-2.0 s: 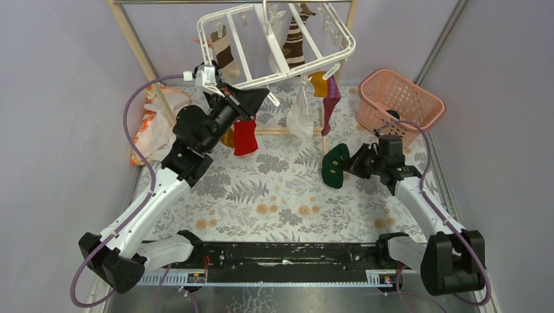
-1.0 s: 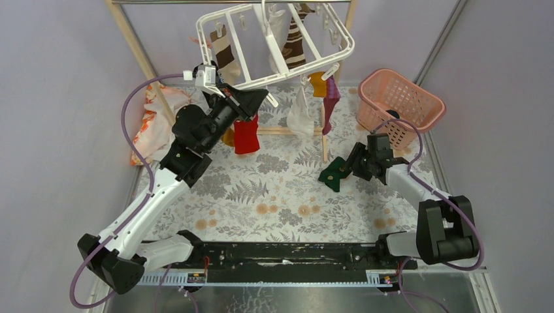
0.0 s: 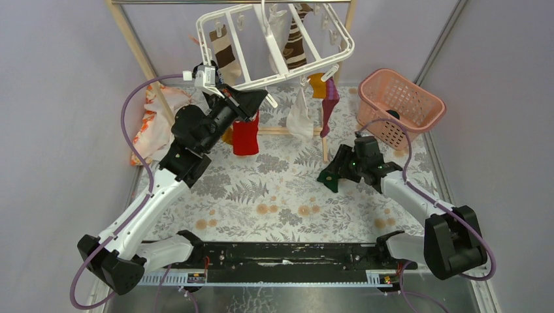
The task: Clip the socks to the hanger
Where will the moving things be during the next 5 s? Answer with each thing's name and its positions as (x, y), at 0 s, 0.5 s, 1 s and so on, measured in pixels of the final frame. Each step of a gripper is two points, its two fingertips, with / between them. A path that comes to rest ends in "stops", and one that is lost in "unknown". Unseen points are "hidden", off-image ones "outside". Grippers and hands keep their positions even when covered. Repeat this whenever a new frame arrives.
green sock with yellow dots: (333, 174) (330, 176) (331, 176) (330, 158) (331, 155) (331, 163) (320, 174) (310, 185) (313, 183) stops
right gripper: (330, 167)/(338, 177) (329, 175)/(334, 188) (339, 179)/(339, 189) (337, 156)/(339, 162) (338, 155)/(341, 161) (339, 163)/(341, 169) (326, 174)/(327, 184) (315, 184)/(315, 196) (320, 168)/(330, 179) (333, 171)/(338, 176) (335, 171)/(338, 176)

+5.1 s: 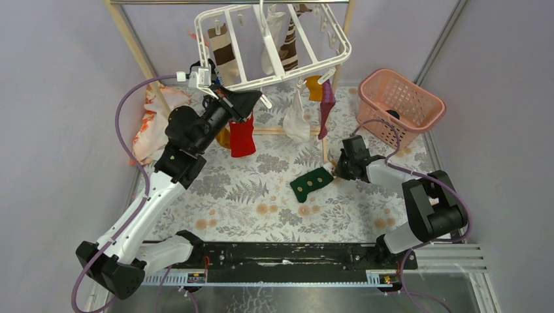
green sock with yellow dots: (314, 182) (324, 177) (322, 180) (301, 174) (283, 166) (272, 155) (272, 155) (274, 145) (277, 145) (280, 141) (281, 138)
white clip hanger: (273, 42) (273, 42) (273, 42) (275, 42) (278, 44) (281, 46) (284, 50) (286, 51) stops
left gripper: (262, 92)/(260, 97) (261, 92)/(259, 97) (262, 92)/(260, 97) (264, 92)/(261, 97) (266, 91)/(263, 96) (267, 96)/(264, 101) (267, 102)/(264, 106) stops
right gripper: (335, 170)/(338, 176) (339, 162)/(342, 167) (328, 169)/(330, 172) (308, 159)/(310, 162) (287, 154)/(288, 157) (275, 141)/(277, 144) (275, 135)/(277, 137) (278, 126)/(279, 129) (279, 122)/(280, 124) stops

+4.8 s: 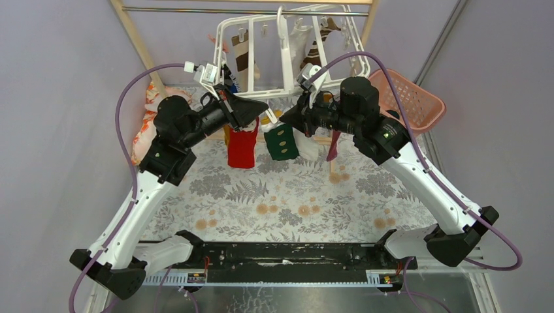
green sock with yellow dots: (280, 138) (284, 138) (284, 136) (281, 137) (278, 134) (269, 132) (268, 137) (270, 133) (253, 131) (242, 123) (225, 122)
white clip hanger: (288, 53) (289, 53) (288, 53) (288, 52) (287, 51) (287, 51) (287, 52) (287, 52) (283, 50) (273, 51) (257, 51)
left gripper: (268, 105)/(265, 109) (269, 105)/(266, 110) (270, 107)/(266, 111) (274, 115)/(270, 120) (277, 121)/(272, 125) (271, 121)/(265, 129) (269, 118)/(262, 127) (259, 110)/(251, 124) (236, 97)/(228, 112) (219, 87)/(210, 103) (218, 87)/(207, 105)
right gripper: (279, 118)/(280, 120) (280, 117)/(282, 120) (280, 116)/(282, 119) (280, 115)/(282, 118) (283, 110)/(282, 120) (293, 113)/(283, 130) (340, 91)/(322, 102) (351, 68)/(339, 73) (346, 69)/(335, 74) (329, 72)/(318, 80) (312, 73)/(300, 82)

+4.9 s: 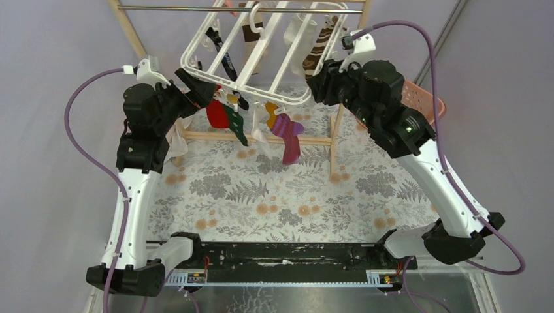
green sock with yellow dots: (235, 120) (201, 125) (207, 118) (213, 111) (212, 116) (210, 123) stops
white clip hanger: (264, 50) (237, 52) (241, 52) (245, 52) stops
left gripper: (216, 86)/(206, 104) (222, 89)/(210, 109) (224, 85)/(212, 104) (226, 82)/(214, 98) (226, 78)/(215, 94) (226, 77)/(215, 94) stops
right gripper: (318, 72)/(306, 81) (297, 76)/(284, 86) (301, 87)/(287, 97) (304, 97)/(291, 108) (304, 100)/(290, 111) (298, 96)/(285, 107) (293, 97)/(280, 107) (290, 99)/(279, 110) (288, 100)/(279, 110) (284, 99)/(275, 107) (282, 99)/(274, 106)

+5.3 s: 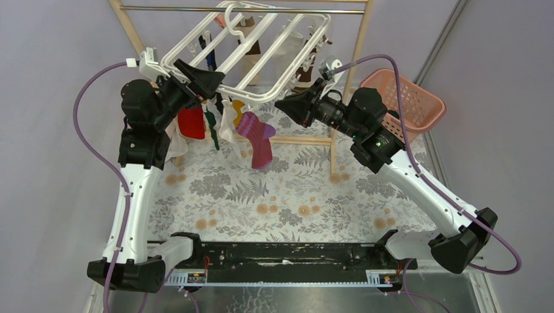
green sock with yellow dots: (211, 122) (210, 120) (213, 123) (206, 121) (206, 110) (207, 108) (209, 108) (214, 105) (212, 101) stops
left gripper: (225, 73)/(214, 91) (214, 79)/(206, 99) (217, 86)/(209, 105) (232, 97)/(218, 117) (274, 118)/(259, 133) (286, 115)/(274, 131) (289, 106)/(280, 125) (293, 106)/(284, 122) stops
right gripper: (279, 101)/(274, 105) (283, 100)/(280, 104) (278, 111)/(275, 115) (277, 112)/(274, 115) (278, 112)/(275, 116) (281, 114)/(279, 118) (285, 117)/(282, 120) (287, 117)/(284, 121) stops

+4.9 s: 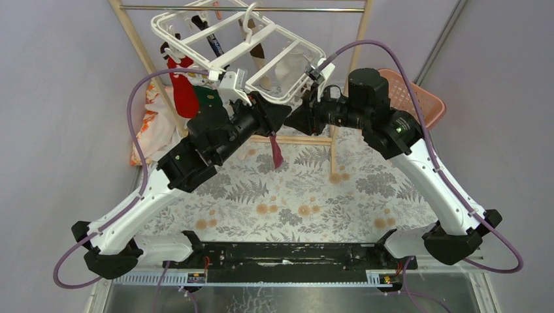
green sock with yellow dots: (208, 99) (210, 102) (213, 105) (212, 105) (212, 105) (215, 105) (212, 106) (211, 104) (211, 106) (216, 112) hidden
white clip hanger: (241, 51) (254, 51) (255, 51) (255, 50) (254, 51) (251, 51) (252, 51) (249, 51) (253, 52) (264, 54) (261, 53)
right gripper: (288, 116)/(283, 123) (297, 119)/(289, 129) (306, 115)/(295, 127) (308, 108)/(297, 123) (318, 100)/(305, 119) (308, 97)/(295, 117) (301, 94)/(294, 108) (301, 99)/(293, 110) (300, 101)/(291, 112) stops

